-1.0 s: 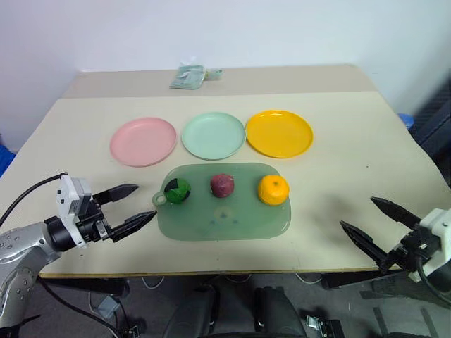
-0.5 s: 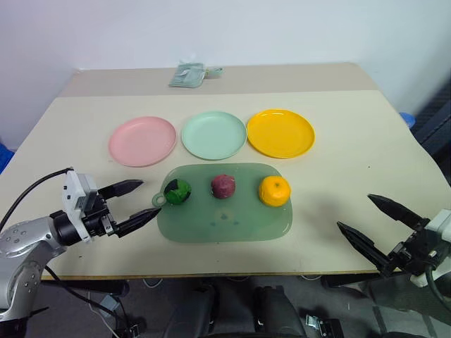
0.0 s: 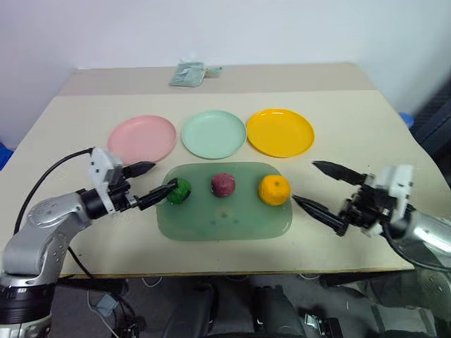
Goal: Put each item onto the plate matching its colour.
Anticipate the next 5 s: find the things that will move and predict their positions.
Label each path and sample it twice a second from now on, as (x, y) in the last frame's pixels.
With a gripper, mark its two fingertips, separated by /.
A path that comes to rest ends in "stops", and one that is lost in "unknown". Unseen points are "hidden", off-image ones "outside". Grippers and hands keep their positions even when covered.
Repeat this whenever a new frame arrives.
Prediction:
green and black toy watermelon: (178, 191) (178, 191) (179, 175) (183, 137) (192, 141) (202, 144) (200, 144) (194, 139) (196, 137) (193, 137) (192, 137)
purple-red round fruit: (223, 185) (223, 185) (223, 185) (225, 184) (222, 184) (221, 184) (220, 184) (172, 159) (130, 142) (139, 144) (139, 145)
left gripper: (156, 163)/(178, 184) (173, 170)/(192, 188) (177, 163)/(194, 177) (176, 128)/(194, 137) (190, 133)/(208, 146) (202, 138)/(219, 162) (221, 170)/(234, 198) (169, 149)/(184, 163) (123, 135)/(139, 140) (130, 137)/(156, 143) (152, 156)/(172, 178)
right gripper: (312, 163)/(292, 196) (287, 169)/(275, 205) (285, 158)/(271, 191) (287, 124)/(262, 149) (287, 144)/(264, 169) (287, 168)/(266, 196) (295, 184)/(274, 213) (292, 176)/(272, 204) (286, 164)/(266, 192) (279, 159)/(260, 187) (275, 166)/(256, 190)

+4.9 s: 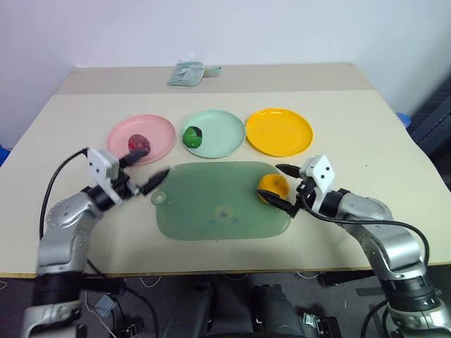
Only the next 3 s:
green and black toy watermelon: (192, 137) (192, 137) (189, 138) (188, 138) (181, 139) (184, 138) (187, 137)
purple-red round fruit: (139, 145) (139, 145) (136, 146) (134, 147) (127, 149) (130, 148) (134, 147)
orange: (273, 189) (276, 189) (273, 181) (270, 141) (278, 117) (286, 117) (290, 120)
left gripper: (148, 150)/(170, 169) (169, 182)/(179, 216) (170, 181)/(184, 213) (173, 180)/(189, 210) (169, 176)/(188, 204) (160, 176)/(180, 203) (154, 178)/(174, 205)
right gripper: (276, 165)/(256, 190) (272, 170)/(256, 191) (266, 162)/(256, 176) (265, 117)/(255, 128) (263, 106)/(253, 114) (286, 139)/(274, 150) (311, 170)/(289, 190)

